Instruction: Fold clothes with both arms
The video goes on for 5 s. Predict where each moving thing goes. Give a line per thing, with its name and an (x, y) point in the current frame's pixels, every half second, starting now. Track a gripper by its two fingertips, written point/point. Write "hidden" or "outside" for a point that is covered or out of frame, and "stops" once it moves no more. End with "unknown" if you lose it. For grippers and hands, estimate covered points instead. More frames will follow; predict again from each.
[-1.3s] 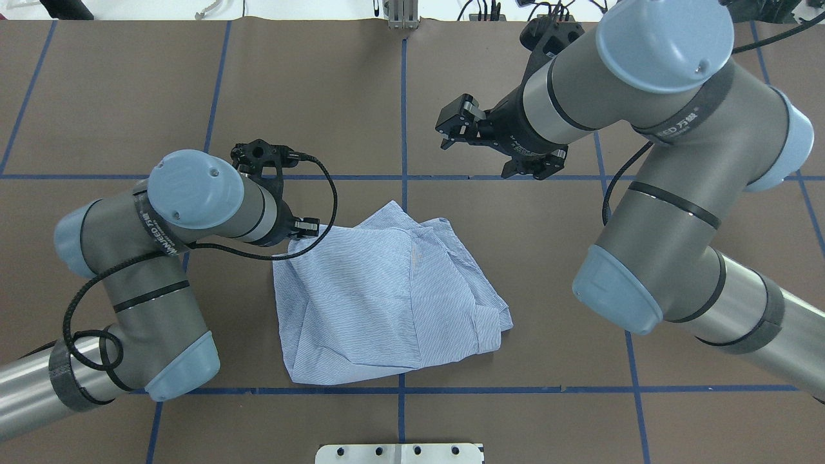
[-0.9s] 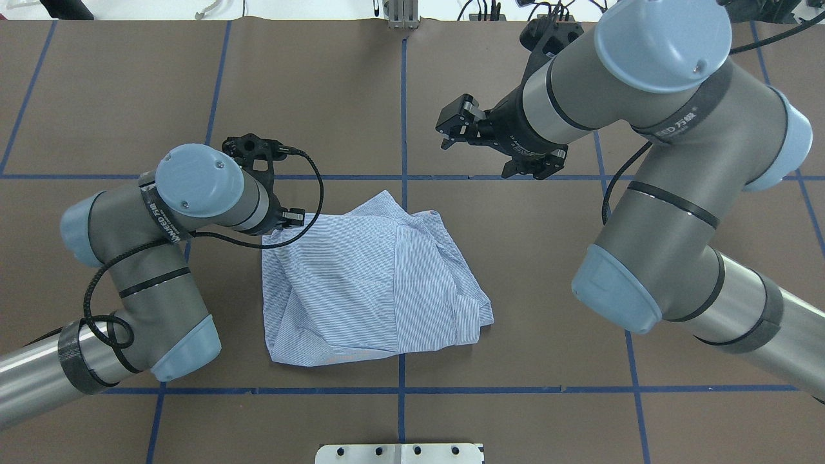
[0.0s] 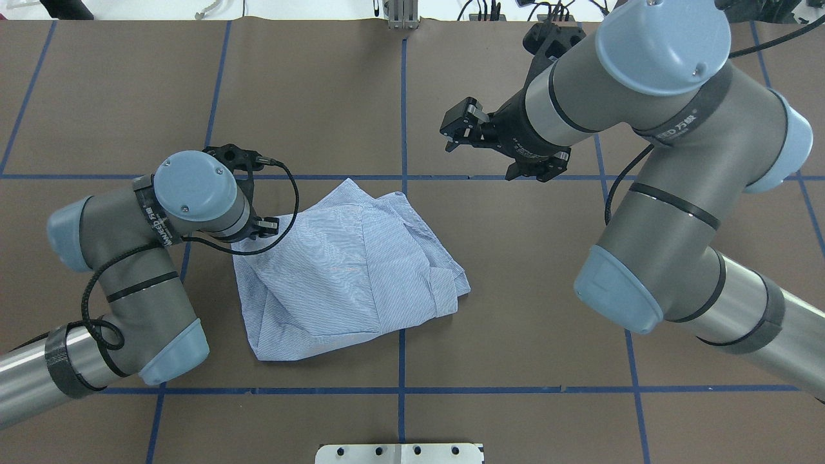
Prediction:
robot's left gripper: (241, 232)/(251, 232) (196, 173)/(248, 181) (51, 67)/(110, 85) outside outside outside outside outside outside stops
robot's right gripper: (451, 147)/(506, 173) (477, 132)/(533, 156) (584, 96)/(645, 99) (741, 100)/(802, 90) outside outside outside outside outside outside outside

